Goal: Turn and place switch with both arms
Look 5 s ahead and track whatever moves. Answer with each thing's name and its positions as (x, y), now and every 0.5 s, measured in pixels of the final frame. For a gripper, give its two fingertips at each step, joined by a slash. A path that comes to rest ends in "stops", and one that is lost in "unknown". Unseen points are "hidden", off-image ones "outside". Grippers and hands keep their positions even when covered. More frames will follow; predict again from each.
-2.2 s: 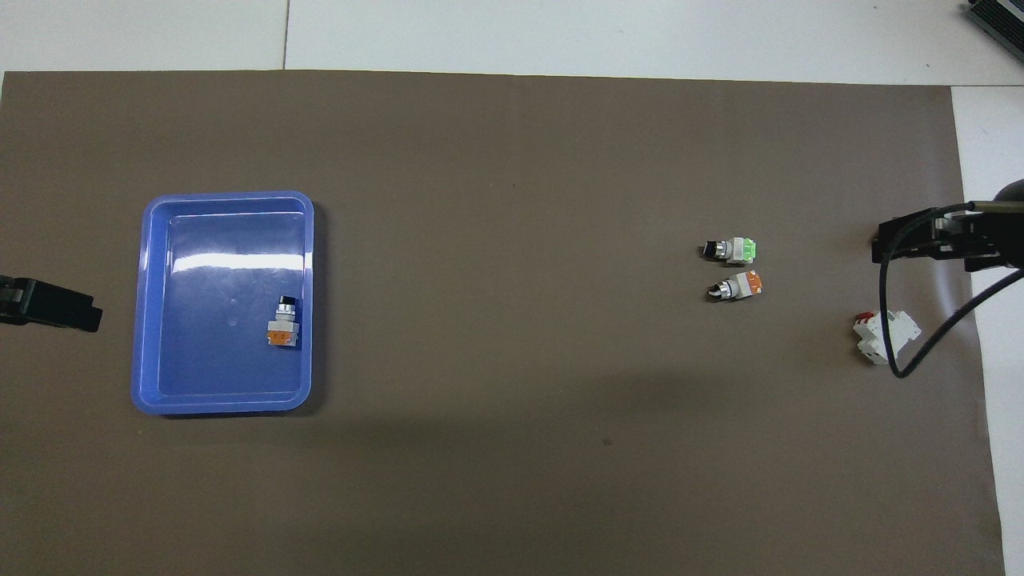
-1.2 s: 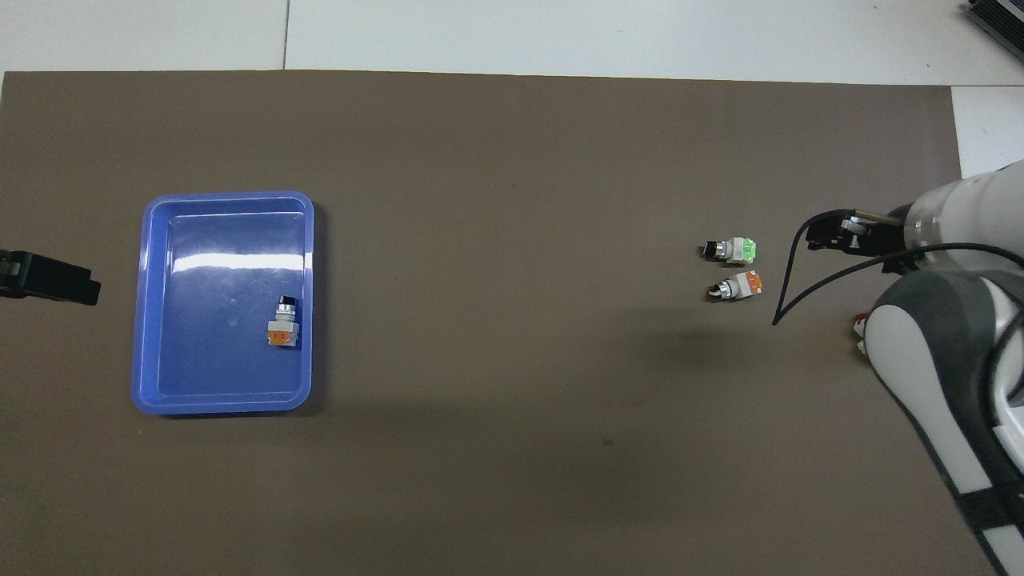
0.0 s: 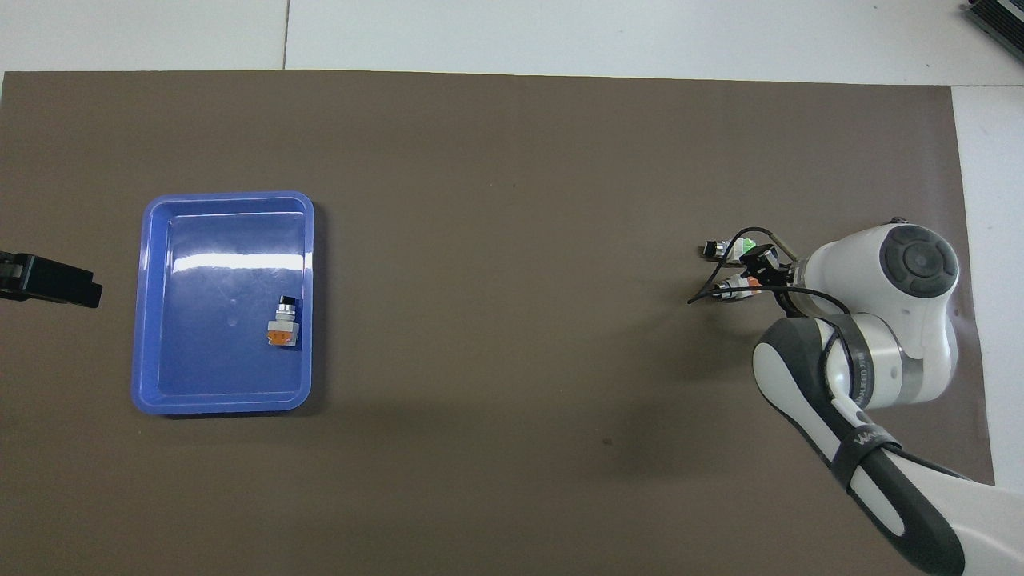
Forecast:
orange and white rotary switch: (736, 286) (736, 286) (736, 287) (737, 292) (717, 271) (663, 238) (584, 208) (490, 201) (418, 215) (417, 215) (411, 219)
robot's left gripper: (88, 294)/outside (88, 294)/outside (88, 294)/outside (88, 294)/outside (88, 294)/outside (88, 294)/outside (88, 294)/outside (99, 296)/(5, 284) (172, 289)/(89, 282) (231, 229)/(165, 261) (282, 170)/(244, 254)
robot's right gripper: (773, 312)/(741, 265) (766, 308)/(737, 261) (757, 309)/(732, 269) (744, 303)/(732, 281) (718, 279)/(708, 254) (629, 249)/(623, 217) (565, 224)/(561, 186) (458, 227)/(456, 186) (409, 235)/(410, 194) (411, 235)/(411, 193) (401, 241)/(400, 200)

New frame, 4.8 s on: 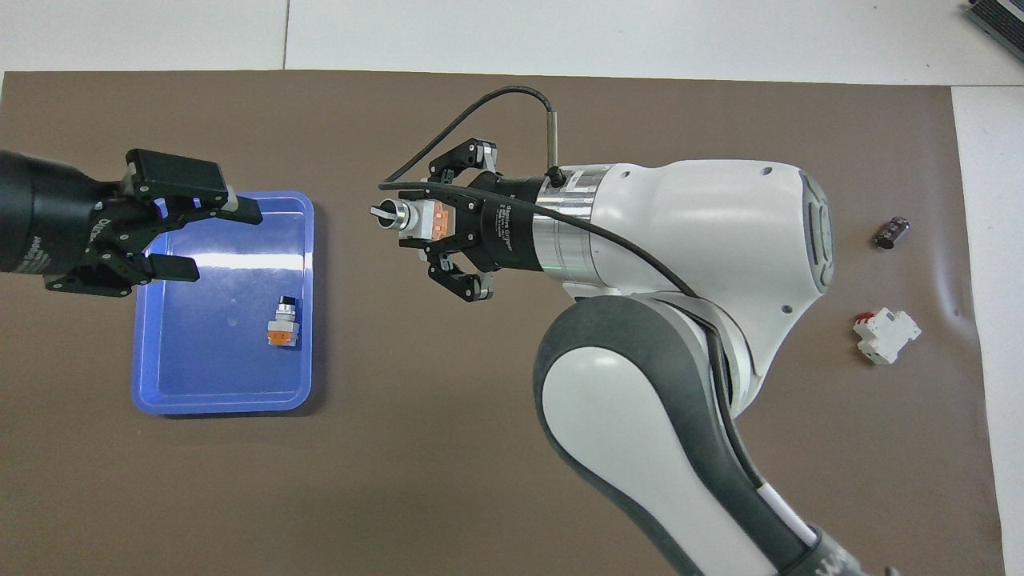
robot's left gripper: (259, 198)/(206, 262) (310, 173)/(289, 254) (344, 160)/(343, 218) (383, 198)/(381, 243) (382, 205)/(381, 237) (376, 204)/(375, 236) (376, 208)/(375, 229) (379, 205)/(376, 225) (375, 204)/(366, 218) (374, 208)/(367, 213) (378, 213)/(370, 213)

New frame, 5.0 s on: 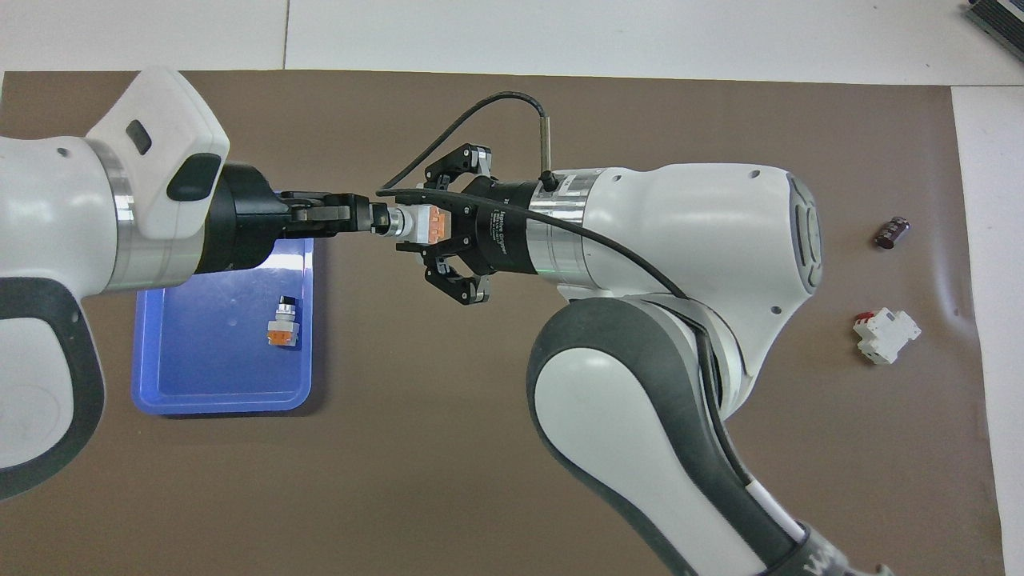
orange and white rotary switch: (410, 222) (408, 232) (406, 236) (406, 239) (375, 248) (309, 261) (251, 281) (222, 304) (227, 310) (250, 319) (246, 320)
robot's left gripper: (378, 213)/(370, 213) (379, 228)/(371, 224) (378, 234)/(371, 228) (376, 239)/(369, 233) (355, 265)/(348, 259) (285, 271)/(279, 264) (203, 294)/(199, 286) (185, 316)/(183, 309) (203, 311)/(203, 304) (210, 320)/(207, 295) (203, 349)/(167, 297)
robot's right gripper: (402, 243)/(402, 203) (401, 251)/(401, 212) (401, 255)/(400, 216) (399, 259)/(398, 220) (456, 262)/(452, 169) (567, 250)/(546, 161) (688, 243)/(637, 180) (828, 234)/(761, 193) (907, 258)/(827, 229) (910, 278)/(828, 249) (915, 277)/(833, 249)

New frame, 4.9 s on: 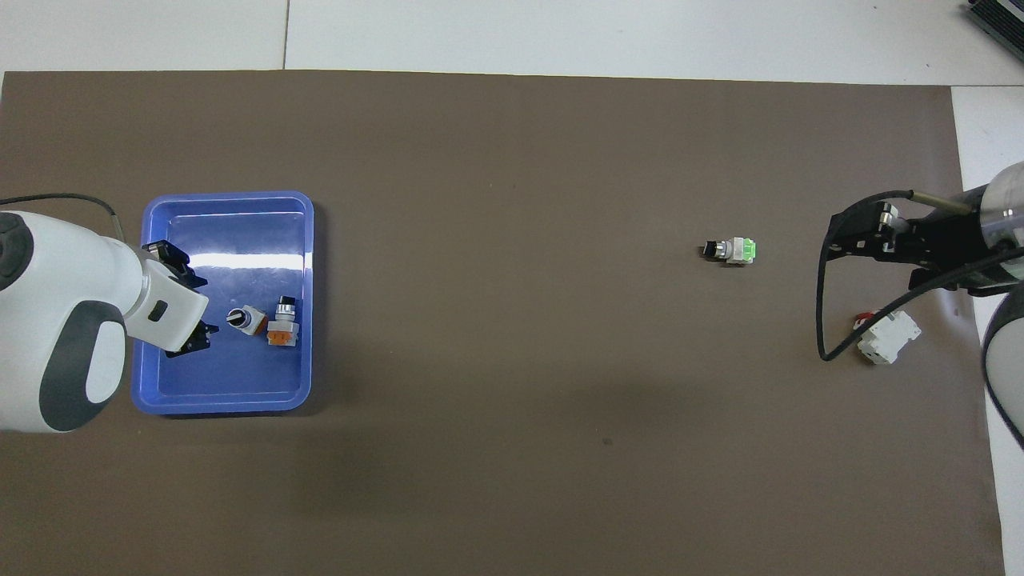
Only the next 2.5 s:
robot's left gripper: (204, 348)/(172, 294) (204, 351)/(151, 314) (194, 301)/(122, 289) (130, 249)/(42, 238) (89, 248)/outside (79, 271)/outside
robot's right gripper: (912, 278)/(831, 249) (933, 272)/(851, 248) (968, 272)/(883, 252) (960, 271)/(875, 252) (968, 277)/(879, 260) (983, 287)/(891, 271)

